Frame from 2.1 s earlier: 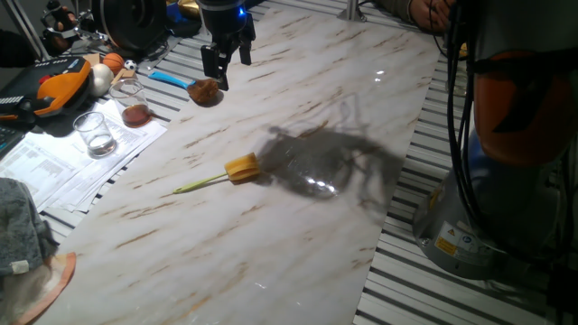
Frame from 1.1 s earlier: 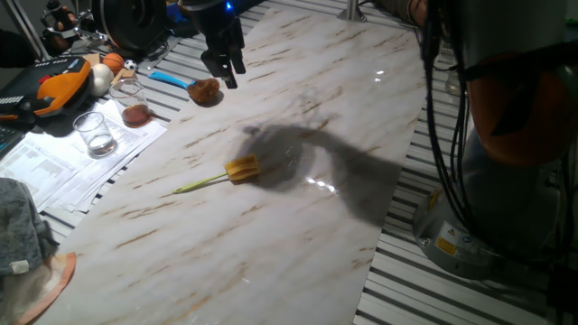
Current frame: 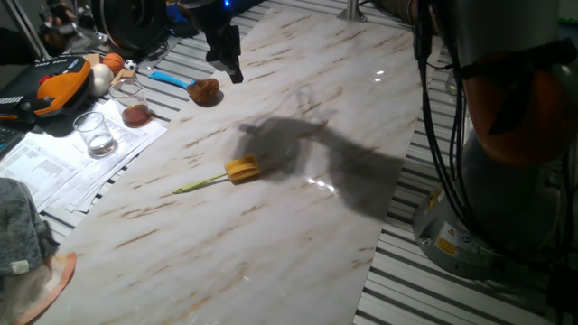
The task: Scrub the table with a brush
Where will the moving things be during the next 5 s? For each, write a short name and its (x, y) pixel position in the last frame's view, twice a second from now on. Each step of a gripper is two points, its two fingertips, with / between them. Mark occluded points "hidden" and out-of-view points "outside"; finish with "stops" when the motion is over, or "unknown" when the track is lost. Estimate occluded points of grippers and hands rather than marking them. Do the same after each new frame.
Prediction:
gripper: (237, 80)/(237, 80) (237, 81)/(237, 81) (237, 81)/(237, 81) (223, 99)/(227, 93) (209, 131)/(215, 120) (200, 159)/(209, 146) (199, 168)/(207, 156) (198, 165)/(206, 152) (199, 165)/(205, 151) (198, 166)/(204, 153) (195, 175)/(200, 161)

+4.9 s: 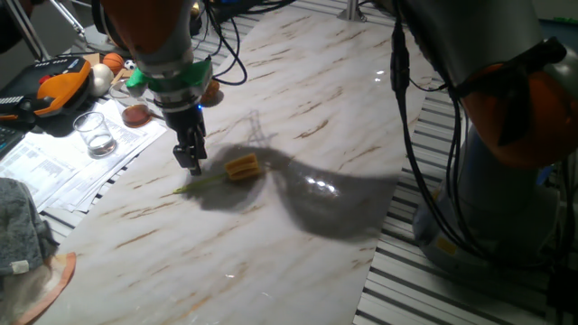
yellow sponge brush with green handle: (224, 174) (224, 174) (224, 174) (224, 174) (225, 176) (227, 165) (227, 163) (225, 161) (222, 164) stops
gripper: (195, 172)/(201, 158) (195, 181)/(200, 167) (197, 187)/(201, 172) (199, 186)/(202, 177) (199, 184)/(201, 178) (200, 172)/(201, 169) (201, 167)/(202, 163) stops

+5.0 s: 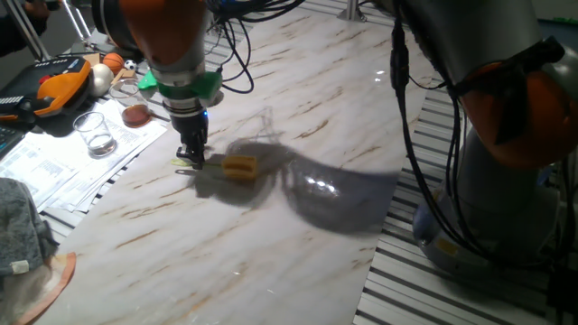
yellow sponge brush with green handle: (221, 165) (221, 166) (211, 159) (204, 159) (205, 153) (210, 145) (215, 136) (222, 128) (219, 132) (216, 140) (212, 151)
gripper: (196, 166)/(198, 163) (196, 166)/(198, 163) (188, 159)/(190, 156) (180, 157)/(182, 154) (179, 154)/(181, 151) (188, 147)/(189, 144) (193, 139)/(194, 135) (200, 131)/(201, 128) (197, 134)/(198, 131) (193, 142)/(195, 139) (189, 153)/(190, 149)

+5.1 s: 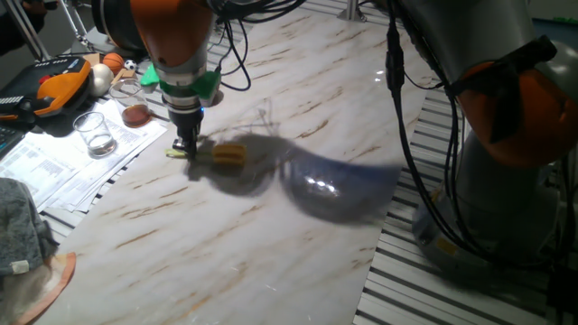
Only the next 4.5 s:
yellow sponge brush with green handle: (211, 153) (209, 159) (211, 150) (215, 138) (219, 131) (223, 126) (218, 138) (210, 152) (208, 159) (207, 164)
gripper: (189, 154)/(190, 151) (185, 159)/(187, 156) (187, 154)/(188, 151) (190, 142)/(192, 139) (194, 135)/(195, 132) (200, 130)/(201, 127) (196, 138)/(198, 134) (189, 149)/(191, 146) (180, 158)/(183, 154) (173, 164)/(183, 151)

